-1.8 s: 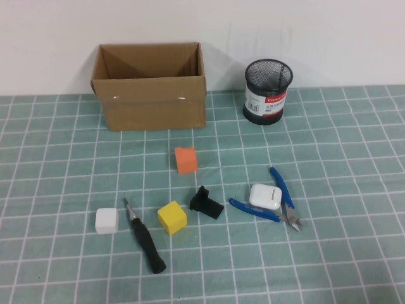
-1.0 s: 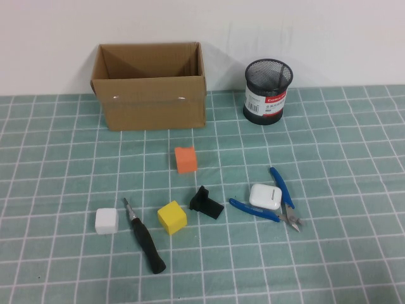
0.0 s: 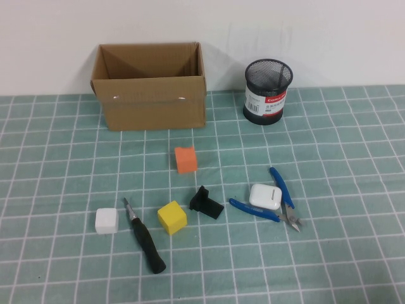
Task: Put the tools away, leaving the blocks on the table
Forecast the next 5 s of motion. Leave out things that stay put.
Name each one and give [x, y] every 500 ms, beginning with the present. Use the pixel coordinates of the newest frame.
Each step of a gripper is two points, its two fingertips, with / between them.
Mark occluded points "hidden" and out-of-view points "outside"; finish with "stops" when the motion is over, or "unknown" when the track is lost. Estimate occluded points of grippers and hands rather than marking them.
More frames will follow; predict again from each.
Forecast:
black screwdriver: [146, 238] [146, 238] [146, 238] [146, 238] [146, 238] [146, 238] [142, 239] [146, 199] [190, 124] [239, 69] [276, 46]
robot's left gripper: outside outside [29, 256]/[29, 256] [126, 249]/[126, 249] [144, 240]/[161, 242] [134, 235]/[158, 234] [132, 232]/[152, 232] [148, 200]/[159, 202] [179, 106]/[191, 111] [259, 41]/[270, 45] [281, 30]/[290, 34]

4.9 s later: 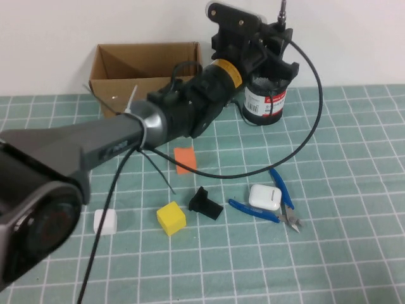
black screwdriver: [277, 44] [271, 51] [267, 61] [266, 80] stops
robot's left gripper: [280, 30]/[290, 34] [271, 39]/[280, 43] [268, 42]/[277, 46] [259, 49]/[275, 54] [257, 45]/[274, 52] [235, 40]/[236, 40] [187, 66]/[187, 66] [122, 105]/[122, 106] [92, 195]/[92, 196] [25, 197]/[26, 197] outside

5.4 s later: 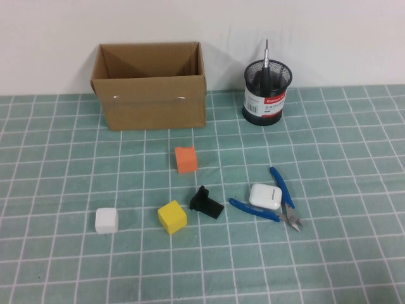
blue-handled pliers: [273, 203] [273, 203] [273, 203] [273, 203] [273, 203] [273, 203] [273, 203] [274, 203] [276, 203] [280, 201] [286, 199]
white earbud case: [265, 196] [265, 196] [265, 196] [265, 196] [265, 196] [265, 196] [265, 196] [266, 196] [268, 192] [270, 188] hidden
robot's right gripper: outside outside outside outside outside [340, 200]/[340, 200] [242, 225]/[248, 219] [235, 222]/[245, 212] [252, 209]/[261, 200] [254, 212]/[261, 202] [263, 202]/[265, 200]

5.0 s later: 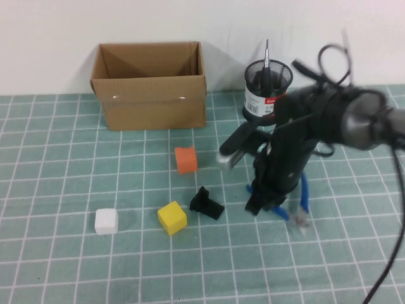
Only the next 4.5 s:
blue-handled pliers: [286, 199] [246, 71] hidden hidden hidden hidden hidden hidden hidden hidden
robot's right gripper: [263, 202]/[265, 200] [220, 73]/[222, 69] [156, 43]/[156, 39] [141, 51]/[141, 47] [138, 62]/[140, 43] [154, 14]/[157, 11] [235, 5]/[235, 5] outside outside outside

